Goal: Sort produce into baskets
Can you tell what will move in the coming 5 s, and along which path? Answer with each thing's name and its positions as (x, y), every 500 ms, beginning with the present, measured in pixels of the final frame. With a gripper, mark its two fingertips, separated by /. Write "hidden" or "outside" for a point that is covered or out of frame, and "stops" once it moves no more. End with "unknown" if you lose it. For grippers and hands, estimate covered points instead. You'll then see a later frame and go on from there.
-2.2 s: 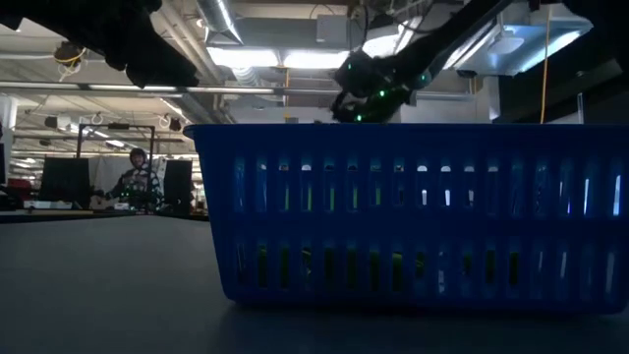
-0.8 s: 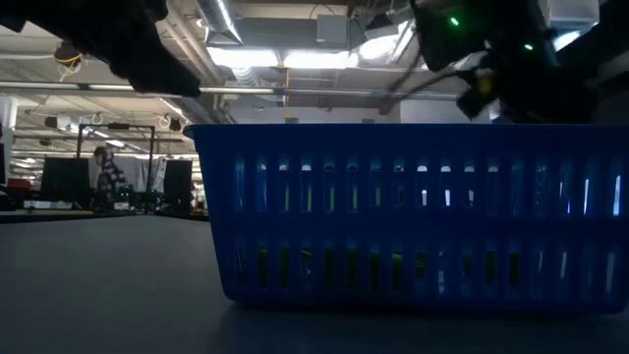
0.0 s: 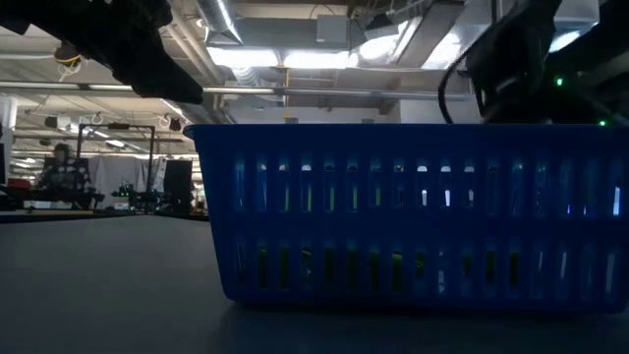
blue plastic basket: (417, 217) (417, 217) (431, 219) (437, 219) (426, 219) (420, 218) (425, 219) (421, 218) stops

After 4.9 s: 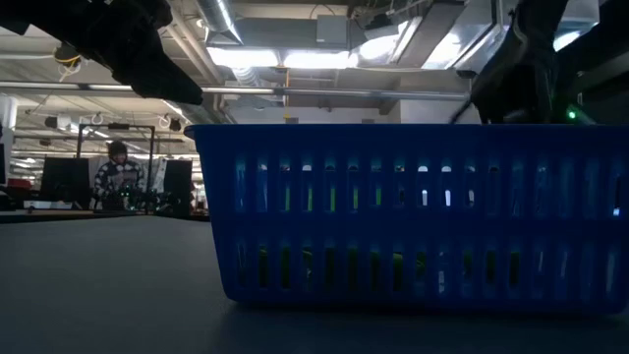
robot's left gripper: (203, 100)/(202, 93) (202, 101)/(201, 93) (203, 99)/(202, 93) (203, 96)/(201, 90) (195, 78)/(193, 68) (184, 84)/(180, 75) (184, 95)/(181, 88) (179, 99)/(177, 97) (176, 99)/(176, 99) (173, 111)/(173, 111) (170, 77)/(169, 76)
robot's right gripper: outside outside outside (501, 164)/(500, 164) (351, 121)/(351, 121) (328, 157)/(329, 157) (324, 169)/(333, 170) (306, 142)/(312, 145) (353, 92)/(353, 93) (434, 73)/(433, 75) (460, 86)/(459, 88)

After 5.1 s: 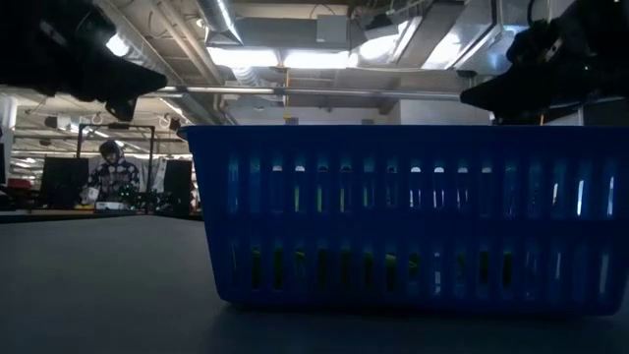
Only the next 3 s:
robot's left gripper: (166, 78)/(166, 77) (147, 76)/(146, 76) (149, 75)/(148, 75) (153, 79)/(153, 78) stops
robot's right gripper: (462, 87)/(461, 88) (477, 99)/(476, 100) (480, 110)/(479, 111) (489, 82)/(488, 84) (489, 96)/(488, 98) stops

